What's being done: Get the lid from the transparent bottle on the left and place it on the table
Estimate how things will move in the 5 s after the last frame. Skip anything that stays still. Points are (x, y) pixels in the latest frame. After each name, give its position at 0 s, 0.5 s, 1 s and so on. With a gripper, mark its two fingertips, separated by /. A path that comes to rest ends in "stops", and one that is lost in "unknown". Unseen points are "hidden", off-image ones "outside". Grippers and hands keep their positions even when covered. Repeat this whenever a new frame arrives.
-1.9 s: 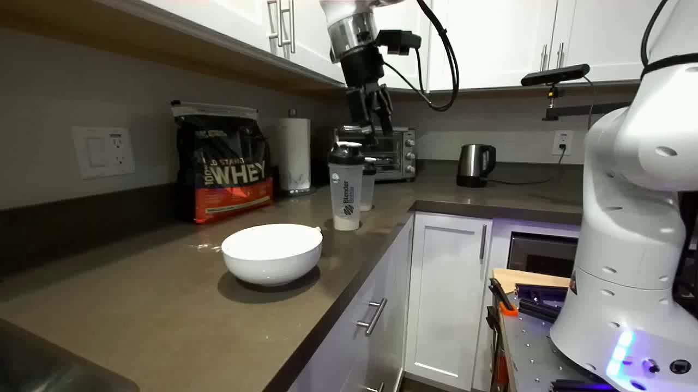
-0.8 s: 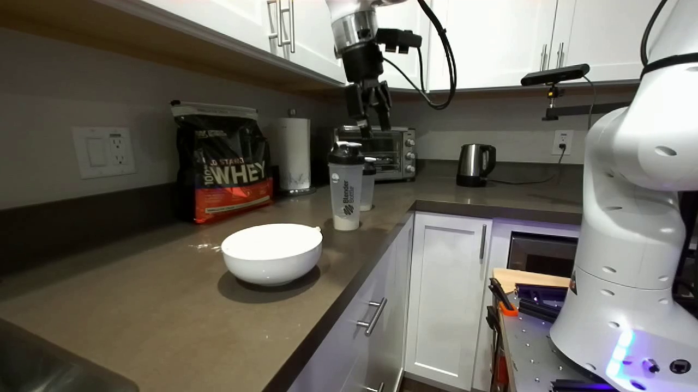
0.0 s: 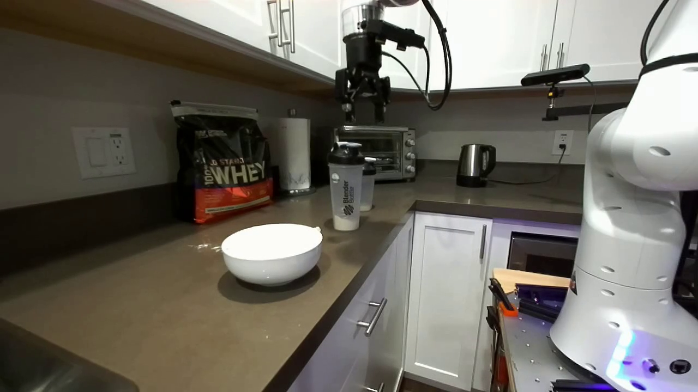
gripper: (379, 125)/(352, 125) (366, 130)/(338, 129) (366, 141)/(339, 141) (364, 146)/(339, 146) (362, 152)/(339, 153) (359, 150)/(338, 151) (360, 151)/(341, 152) (365, 149)/(348, 151) (366, 152)/(356, 153) (367, 151)/(356, 153) (369, 145)/(358, 146)

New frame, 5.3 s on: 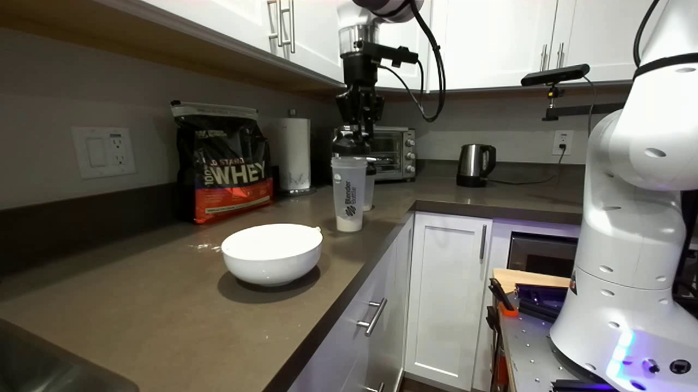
black shaker lid: (351, 143) (348, 142) (332, 143) (314, 144) (297, 149) (284, 165) (273, 183) (268, 202) (268, 210) stops
gripper: (369, 141)/(359, 142) (367, 139)/(356, 141) (352, 137)/(342, 139) (335, 141)/(324, 143) (318, 146)/(306, 146) (306, 163)/(294, 164) (294, 181)/(281, 183) (290, 197)/(277, 202) (290, 206)/(278, 212) stops

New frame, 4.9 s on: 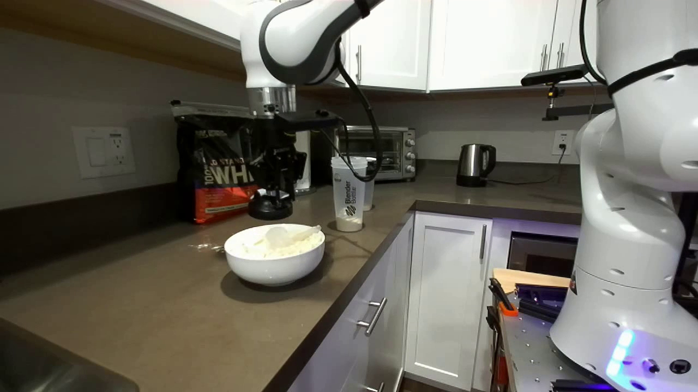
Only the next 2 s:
black shaker lid: (270, 206) (275, 215) (279, 226) stops
gripper: (290, 201)/(278, 206) (292, 211)/(280, 217) (295, 217)/(283, 222) (303, 205)/(279, 216) (303, 180)/(272, 191)

